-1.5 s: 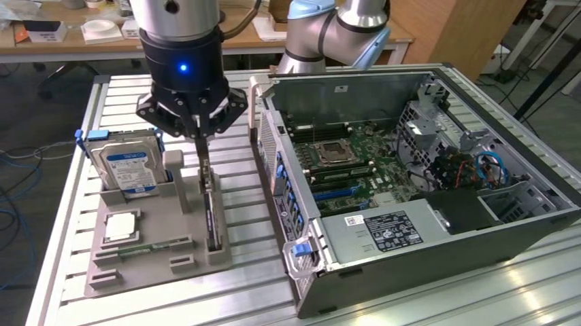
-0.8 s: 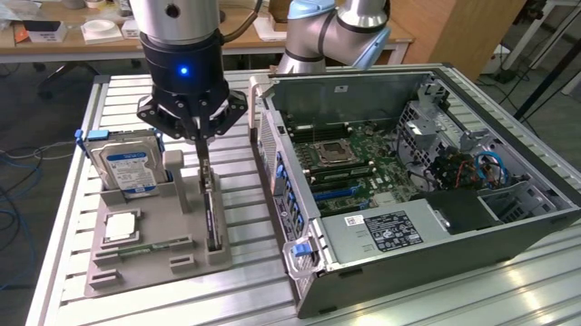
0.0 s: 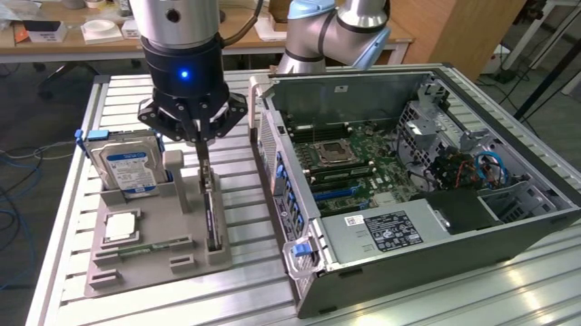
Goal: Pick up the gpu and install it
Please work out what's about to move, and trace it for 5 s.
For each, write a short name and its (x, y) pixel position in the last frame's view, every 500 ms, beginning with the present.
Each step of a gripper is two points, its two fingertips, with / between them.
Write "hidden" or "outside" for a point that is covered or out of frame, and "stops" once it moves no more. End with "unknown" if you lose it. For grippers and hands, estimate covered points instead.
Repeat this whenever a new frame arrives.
gripper: (204, 157)/(204, 157) (205, 158)/(204, 158) (205, 160)/(204, 160) (205, 161)/(205, 162) (205, 164)/(205, 164) (206, 166)/(205, 166) (206, 168)/(206, 168) (206, 170)/(206, 170) (207, 172)/(206, 172) (207, 174)/(207, 174) (208, 177)/(207, 177)

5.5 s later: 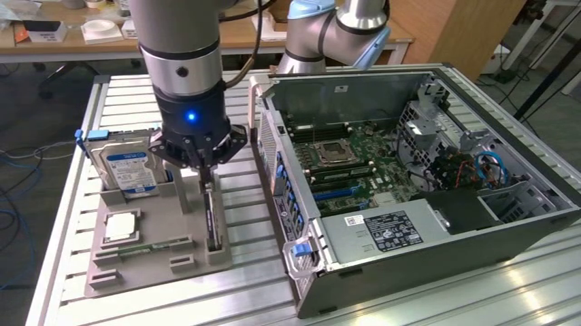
gripper: (208, 179)/(208, 179) (208, 182)/(208, 182) (209, 184)/(208, 184) (209, 186)/(208, 186) (209, 188)/(209, 188) (209, 189)/(209, 189) (209, 190)/(209, 190) (210, 190)/(209, 190) (216, 189)/(203, 190) (221, 188)/(197, 191) (221, 189)/(197, 192)

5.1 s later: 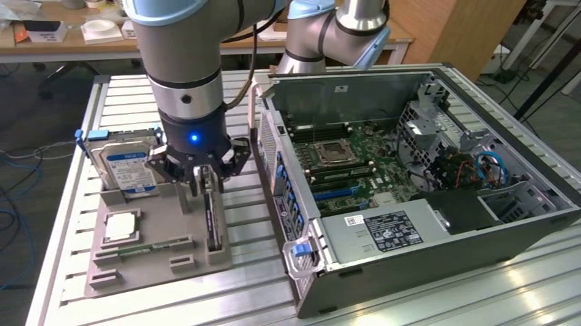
gripper: (221, 190)/(197, 193) (221, 194)/(197, 197) (220, 200)/(196, 203) (220, 208)/(196, 211) (220, 212)/(196, 215) (222, 214)/(198, 217) (224, 216)/(201, 219) stops

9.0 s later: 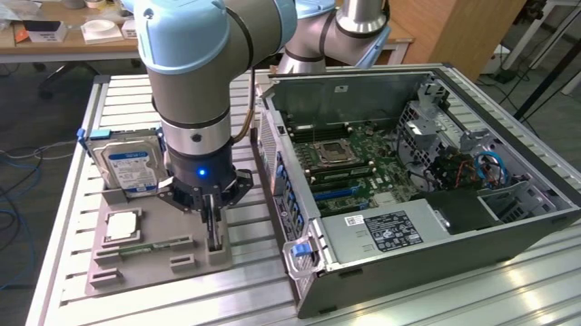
graphics card: (211, 209) (210, 208) (210, 207) (210, 207) (210, 206) (209, 203) (209, 199) (208, 196) (208, 192) (207, 188) (206, 184)
gripper: (218, 218)/(208, 219) (218, 218)/(208, 219) (218, 218)/(208, 219) (218, 217)/(207, 218) (217, 214)/(207, 216) (217, 211)/(206, 212) (217, 208)/(206, 209) (216, 204)/(205, 206) (216, 201)/(205, 203) (215, 198)/(204, 199) (215, 194)/(203, 196)

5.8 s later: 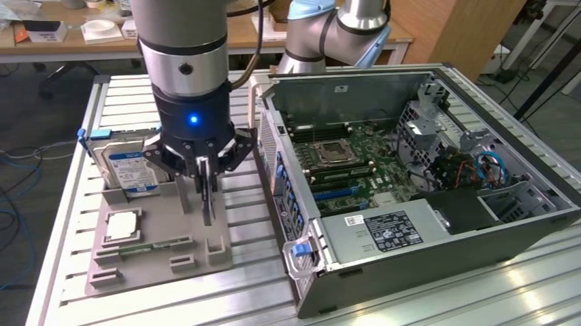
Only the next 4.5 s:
graphics card: (205, 177) (205, 176) (205, 176) (205, 176) (205, 175) (204, 171) (204, 165) (202, 158) (201, 152) (201, 149)
gripper: (214, 188)/(202, 190) (214, 187)/(202, 188) (214, 187)/(202, 188) (214, 187)/(202, 188) (214, 186)/(202, 188) (213, 183)/(201, 184) (212, 178)/(200, 179) (211, 172)/(198, 173) (210, 167)/(197, 168) (209, 162)/(196, 163)

